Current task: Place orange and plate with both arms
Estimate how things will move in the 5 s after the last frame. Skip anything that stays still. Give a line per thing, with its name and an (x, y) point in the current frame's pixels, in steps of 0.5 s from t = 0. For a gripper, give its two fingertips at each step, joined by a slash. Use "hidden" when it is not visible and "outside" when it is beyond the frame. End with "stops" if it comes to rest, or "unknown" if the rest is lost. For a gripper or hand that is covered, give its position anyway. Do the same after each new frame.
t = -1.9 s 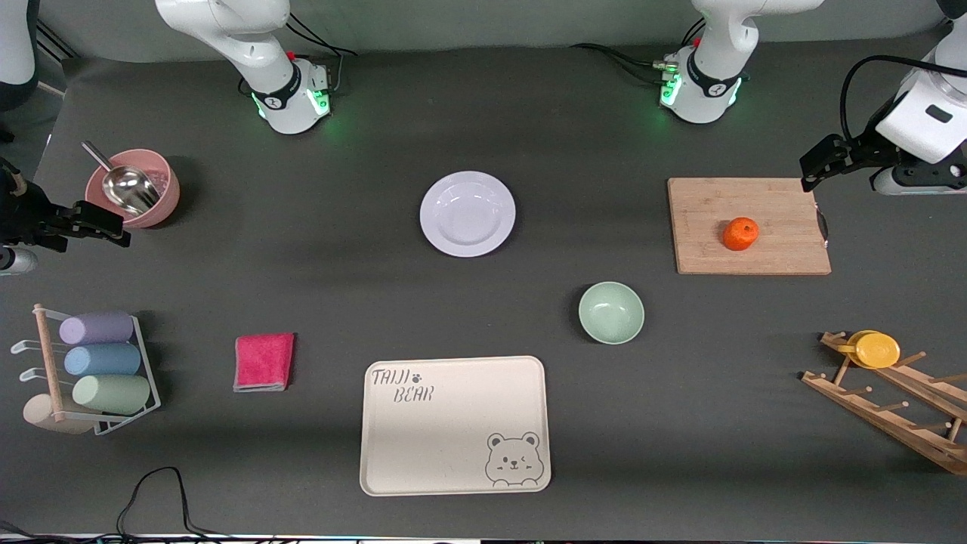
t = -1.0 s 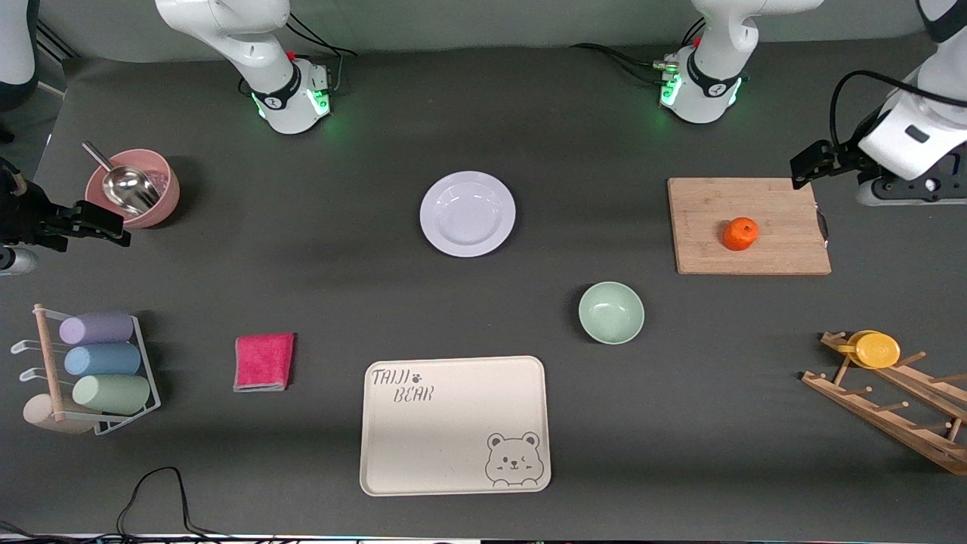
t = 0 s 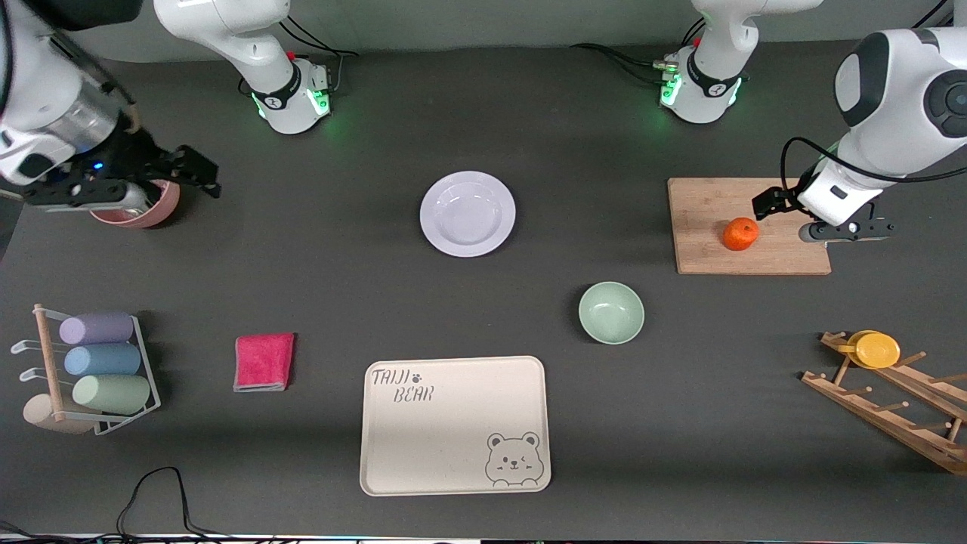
orange: (740, 233) (740, 233) (740, 233) (740, 233) (741, 231) (744, 217) (705, 198) (608, 184) (552, 184) (496, 184) (477, 193)
robot's left gripper: (759, 215)/(808, 213) (735, 229)/(777, 225) (726, 235)/(766, 231) (723, 234)/(758, 230) (730, 234)/(757, 230) (733, 217)/(763, 213) (701, 193)/(733, 194) (578, 180)/(611, 174) (502, 172)/(532, 164) (473, 178)/(501, 170) (453, 204)/(479, 196)
robot's right gripper: (163, 196)/(217, 193) (248, 164)/(301, 162) (262, 154)/(314, 151) (290, 157)/(334, 147) (321, 180)/(352, 164) (352, 194)/(372, 175) (367, 213)/(380, 195) (379, 213)/(388, 196) (377, 215)/(385, 199) stops

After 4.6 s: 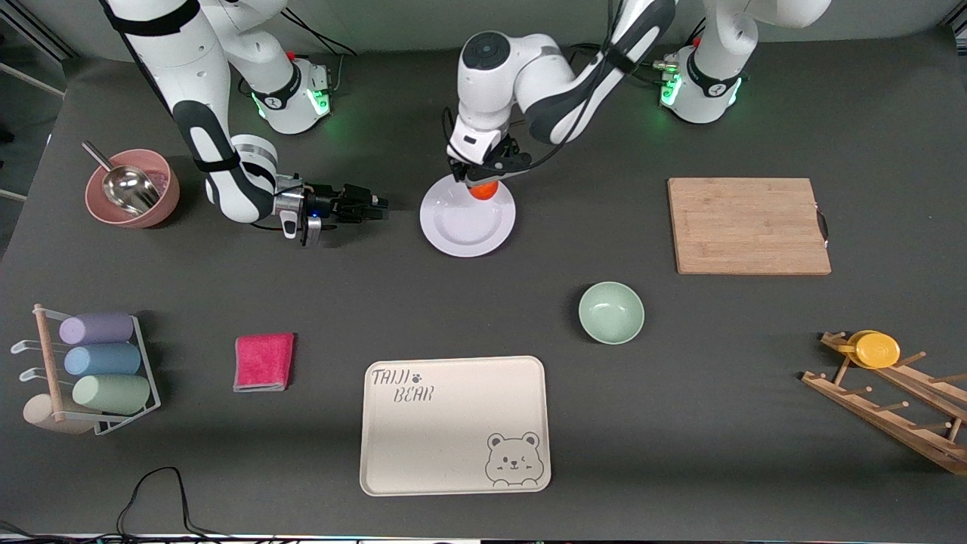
orange: (482, 184) (475, 196) (469, 208) (465, 215) (465, 215) (465, 215) (465, 215) (466, 215) (467, 217) (463, 222) (459, 254)
pale lavender plate: (467, 213) (467, 213) (467, 213) (467, 213) (467, 213) (467, 213) (467, 213) (467, 213) (470, 216) (466, 221) (462, 254)
robot's left gripper: (467, 184)/(494, 176) (450, 207)/(475, 199) (448, 209)/(474, 201) (446, 214)/(482, 203) (475, 211)/(517, 196) (608, 200)/(661, 190) (727, 213)/(783, 208) (795, 209)/(852, 205) (805, 203)/(864, 198) (817, 198)/(879, 193) (799, 200)/(863, 197)
robot's right gripper: (382, 214)/(388, 204) (384, 213)/(388, 205) (384, 213)/(388, 205) (386, 213)/(389, 205) (387, 216)/(390, 209) (406, 219)/(408, 211) (425, 219)/(429, 212) (430, 218)/(432, 214) (432, 219)/(433, 218) (424, 220)/(425, 219) (415, 243)/(415, 243)

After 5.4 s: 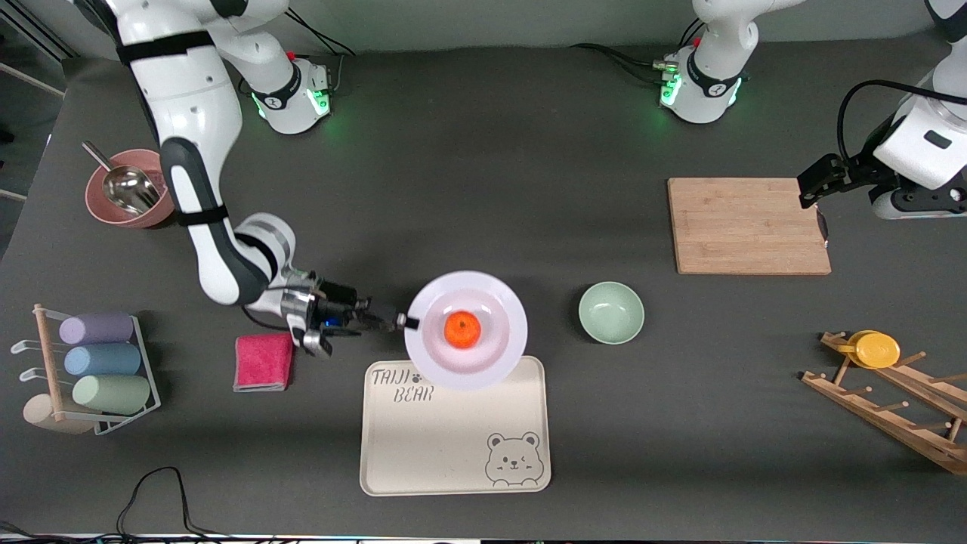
orange: (462, 329) (464, 394) (467, 407) stops
pale lavender plate: (465, 329) (468, 394) (470, 407) stops
robot's right gripper: (420, 324)/(420, 324) (420, 400)/(420, 400) (426, 402)/(426, 402) (427, 400)/(427, 400) (426, 399)/(426, 399) (425, 401)/(426, 398) (420, 397)/(423, 396) (388, 398)/(396, 397) (302, 395)/(319, 388) (165, 369)/(204, 353) (81, 289)/(131, 280)

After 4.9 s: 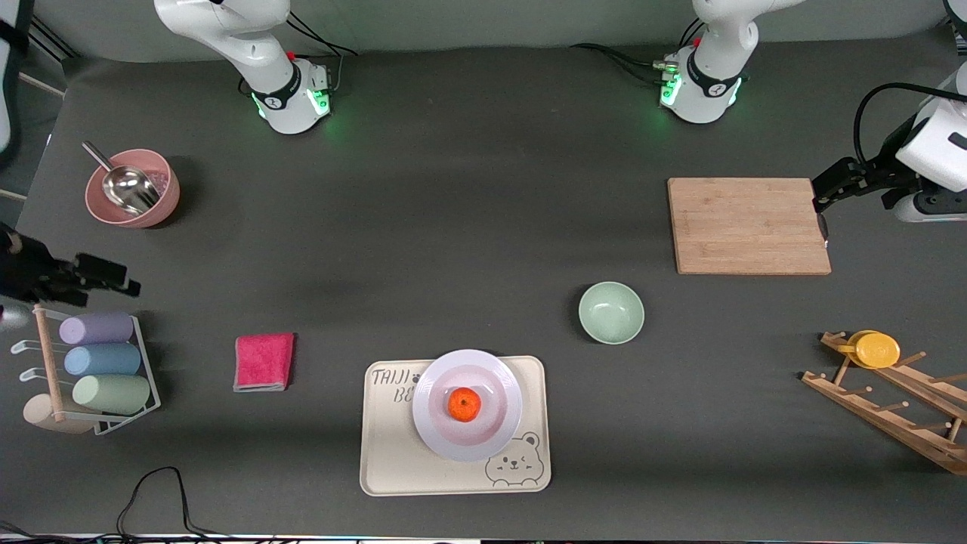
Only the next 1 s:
robot's right gripper: (88, 302)/(137, 292) (76, 261)/(134, 254) (73, 260)/(129, 255)

